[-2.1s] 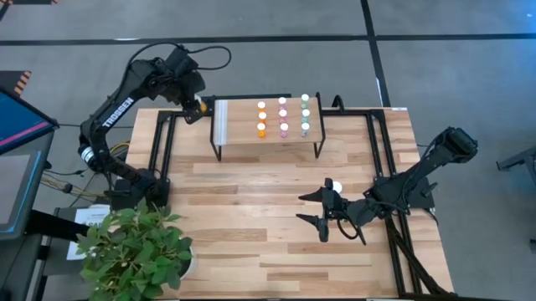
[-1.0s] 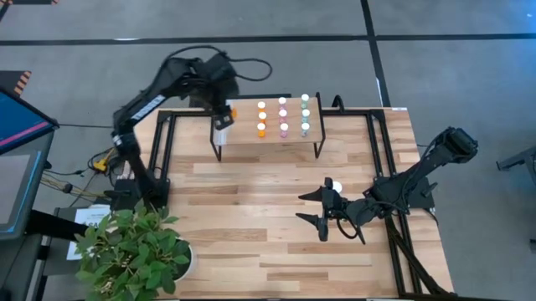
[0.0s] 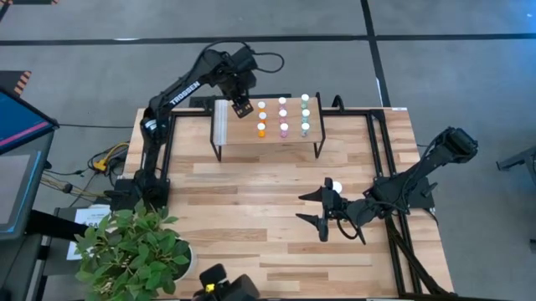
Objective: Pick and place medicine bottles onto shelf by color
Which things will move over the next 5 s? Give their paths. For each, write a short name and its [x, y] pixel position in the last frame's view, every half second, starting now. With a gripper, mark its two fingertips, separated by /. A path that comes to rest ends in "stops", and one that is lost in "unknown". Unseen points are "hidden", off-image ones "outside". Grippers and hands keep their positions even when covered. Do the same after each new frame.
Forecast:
robot's left gripper: [238, 99]/[243, 107] [233, 99]/[238, 107] [232, 102]/[237, 110] [232, 101]/[237, 109] [230, 101]/[236, 111] [227, 93]/[234, 104] [223, 81]/[230, 95] [210, 94]/[215, 112] [200, 121]/[202, 140] [217, 147]/[217, 166] [243, 167]/[243, 185]
robot's right gripper: [295, 214]/[298, 197] [296, 215]/[299, 198] [296, 217]/[299, 199] [296, 216]/[299, 199] [296, 216]/[299, 199] [296, 216]/[299, 199] [302, 215]/[306, 197] [325, 231]/[325, 212] [327, 210]/[334, 197] [332, 206]/[340, 195] [334, 205]/[343, 195]

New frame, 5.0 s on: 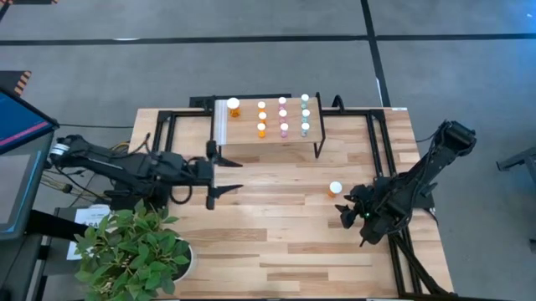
large orange bottle with white cap: [334, 190] [334, 190] [334, 190] [333, 191] [331, 192] [322, 194] [304, 196] [294, 195] [285, 196] [279, 199] [277, 200]
robot's left gripper: [243, 167]/[243, 185] [249, 176]/[248, 195] [250, 179]/[248, 197] [254, 182]/[252, 200] [254, 180]/[253, 197] [266, 173]/[267, 190] [278, 178]/[278, 196] [287, 182]/[287, 202] [289, 186]/[287, 207] [290, 190]/[287, 211] [289, 193]/[286, 211]
robot's right gripper: [334, 205]/[343, 195] [332, 202]/[340, 192] [327, 198]/[336, 188] [324, 198]/[333, 188] [325, 196]/[331, 191] [317, 199]/[323, 192] [296, 201]/[302, 192] [283, 201]/[288, 191] [280, 203]/[284, 192] [274, 207]/[278, 196] [272, 207]/[276, 196]

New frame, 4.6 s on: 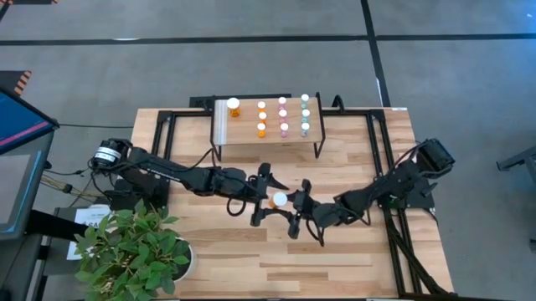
large orange bottle with white cap: [277, 200] [277, 201] [270, 187] [263, 169] [255, 152] [242, 133] [235, 122] stops
robot's left gripper: [289, 191]/[287, 211] [288, 194]/[286, 211] [288, 196]/[286, 209] [282, 181]/[282, 194] [255, 134]/[262, 143] [238, 113]/[247, 119] [234, 112]/[243, 117] [229, 113]/[238, 117] [232, 112]/[241, 117] [232, 111]/[241, 117] [234, 113]/[245, 122]
robot's right gripper: [272, 207]/[276, 196] [272, 207]/[276, 196] [272, 209]/[276, 198] [273, 211]/[278, 196] [281, 214]/[285, 198] [280, 210]/[285, 195] stops

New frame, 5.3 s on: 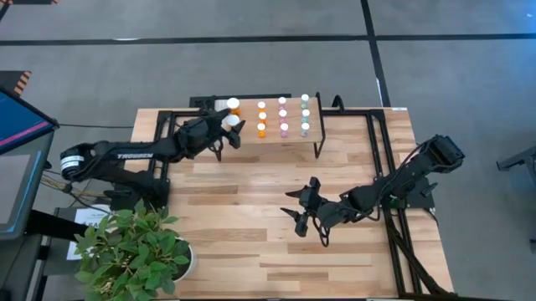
robot's left gripper: [232, 110]/[245, 120] [222, 116]/[228, 127] [192, 140]/[192, 140] [196, 152]/[196, 152] [205, 160]/[205, 160] [209, 168]/[209, 168] [210, 175]/[210, 175] [210, 168]/[210, 168] stops
robot's right gripper: [280, 208]/[286, 194] [287, 200]/[292, 185] [313, 170]/[319, 154] [328, 163]/[331, 155] [337, 166]/[337, 166] [337, 173]/[337, 173] [336, 168]/[336, 167] stops

